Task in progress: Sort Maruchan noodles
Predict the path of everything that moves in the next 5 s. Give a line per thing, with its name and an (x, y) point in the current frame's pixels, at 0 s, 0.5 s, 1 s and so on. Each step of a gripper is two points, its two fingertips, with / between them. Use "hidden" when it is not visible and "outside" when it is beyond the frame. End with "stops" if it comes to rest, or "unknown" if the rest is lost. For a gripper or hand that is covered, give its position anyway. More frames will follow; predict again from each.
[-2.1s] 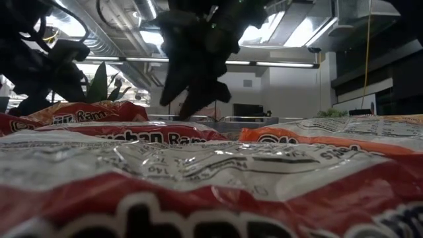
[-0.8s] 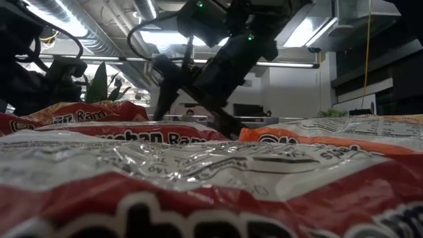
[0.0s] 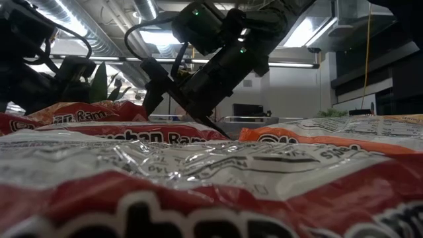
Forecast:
blue ramen packet: hidden hidden hidden hidden (161, 98) (159, 81) (153, 95) (155, 116) (156, 123) stops
robot's left gripper: (94, 151)/(105, 135) (98, 155)/(109, 139) (101, 152)/(112, 136) (107, 127)/(115, 108) (108, 112)/(116, 94) (111, 113)/(118, 95) (110, 115)/(118, 98) (111, 115)/(119, 98) (110, 115)/(118, 98) (100, 113)/(105, 94) (97, 111)/(99, 91)
robot's right gripper: (130, 134)/(164, 162) (140, 142)/(161, 159) (149, 150)/(150, 151) (149, 124)/(149, 124) (171, 86)/(171, 86) (173, 69)/(173, 69) (164, 89)/(164, 89) (161, 113)/(163, 115) (165, 92)/(173, 101) (199, 46)/(205, 56) outside/(214, 9)

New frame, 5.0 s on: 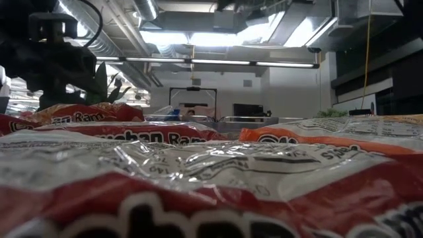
red ramen packet: (75, 120) (75, 120) (75, 120) (79, 119) (82, 118) (83, 122) (93, 119) (115, 106) (145, 91) (184, 86) (224, 82)
red and yellow ramen packet: (135, 135) (135, 135) (135, 135) (139, 135) (141, 135) (150, 135) (155, 134) (147, 137) stops
robot's left gripper: (99, 111)/(101, 92) (89, 121)/(88, 102) (91, 145)/(89, 127) (87, 165)/(85, 148) (88, 166)/(89, 148) (88, 167)/(90, 149) (90, 165)/(92, 147) (107, 131)/(110, 108) (133, 91)/(136, 69) (139, 75)/(141, 55) (142, 77)/(143, 58)
robot's right gripper: (214, 0)/(218, 12) outside/(150, 2) outside/(137, 12) (96, 34)/(120, 54) (81, 95)/(109, 96) (78, 146)/(105, 127) (108, 149)/(125, 130) (125, 129)/(131, 121) (153, 92)/(156, 88) (201, 65)/(203, 63) (233, 68)/(234, 68)

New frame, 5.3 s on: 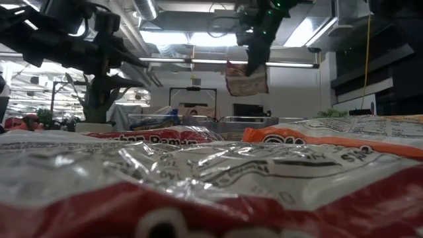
red ramen packet: (247, 79) (253, 104) (247, 124) (234, 135) (230, 138) (230, 138) (230, 138) (230, 138) (230, 138) hidden hidden
red and yellow ramen packet: (147, 138) (147, 138) (147, 138) (147, 138) (147, 138) (147, 138) (147, 138) (147, 138) (147, 138) (157, 136) (166, 135)
robot's left gripper: (144, 83)/(148, 67) (146, 90)/(150, 75) (143, 97)/(148, 83) (143, 97)/(148, 83) (143, 97)/(148, 83) (140, 90)/(143, 73) (130, 81)/(127, 62) (127, 97)/(121, 77) (138, 134)/(133, 117) (143, 156)/(135, 139) (145, 174)/(143, 159)
robot's right gripper: (246, 76)/(248, 77) (252, 103)/(252, 103) (250, 125)/(249, 123) (251, 134)/(250, 131) (253, 123)/(250, 119) (245, 67)/(243, 80) (190, 27)/(186, 43) (143, 28)/(157, 54) (128, 94)/(155, 96) (128, 95)/(156, 96) (153, 114)/(172, 106)

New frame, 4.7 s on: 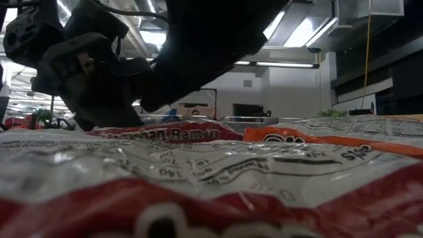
red and yellow ramen packet: (163, 135) (169, 136) (176, 139) (204, 136) (206, 111) (227, 51) (252, 65) (277, 104) (281, 120) (282, 126) (282, 127)
robot's left gripper: (147, 168)/(143, 153) (144, 176)/(142, 161) (141, 177)/(141, 161) (142, 169)/(141, 150) (171, 92)/(171, 67) (170, 51)/(169, 29) (168, 47)/(167, 26) (174, 65)/(177, 49) (174, 68)/(177, 53) (174, 66)/(177, 50) (161, 44)/(158, 23)
robot's right gripper: (146, 107)/(167, 101) (155, 114)/(171, 106) (179, 169)/(188, 136) (203, 167)/(203, 144) (207, 112)/(205, 110) (231, 40)/(228, 44) (250, 55)/(252, 57) (273, 98)/(277, 101) (282, 112)/(289, 114) (274, 104)/(286, 109) (263, 56)/(269, 69)

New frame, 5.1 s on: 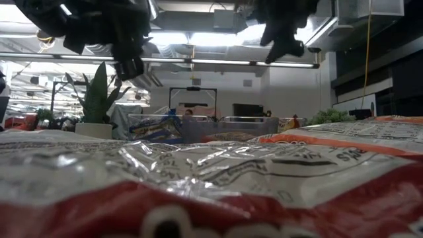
orange ramen packet: (403, 122) (403, 122) (403, 122) (403, 122) hidden hidden (312, 73) (253, 83) (224, 90) (220, 92) (221, 91)
robot's left gripper: (151, 35)/(146, 11) (125, 33)/(115, 2) (139, 46)/(134, 20) (141, 50)/(138, 25) (141, 51)/(137, 26) (142, 53)/(139, 28) (148, 57)/(145, 34) (147, 67)/(145, 45) (157, 76)/(159, 58) (161, 81)/(164, 65) (161, 83)/(165, 67)
robot's right gripper: (262, 47)/(267, 62) (374, 42)/(372, 65) outside outside outside outside (300, 40)/(300, 40) (257, 61)/(257, 61) (230, 67)/(230, 67) (227, 75)/(227, 75) (228, 65)/(228, 65)

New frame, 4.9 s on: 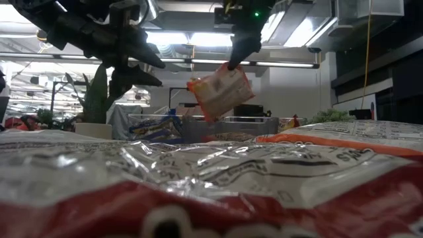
orange ramen packet: (221, 91) (220, 92) (220, 107) (226, 119) (238, 123) (242, 122) (243, 122) (244, 124) (246, 128) stops
robot's left gripper: (161, 82)/(164, 67) (161, 84)/(165, 69) (162, 85)/(166, 71) (162, 86)/(167, 72) (162, 86)/(167, 72) (162, 86)/(166, 72) (162, 87)/(166, 73) (160, 88)/(165, 75) stops
robot's right gripper: (230, 70)/(230, 70) (229, 73)/(229, 73) (232, 92)/(232, 92) (245, 108)/(245, 108) (262, 132)/(261, 132) (264, 111)/(260, 111) (225, 86)/(226, 86) (244, 126)/(244, 126) (235, 97)/(235, 97) (236, 124)/(237, 124) (240, 135)/(240, 135)

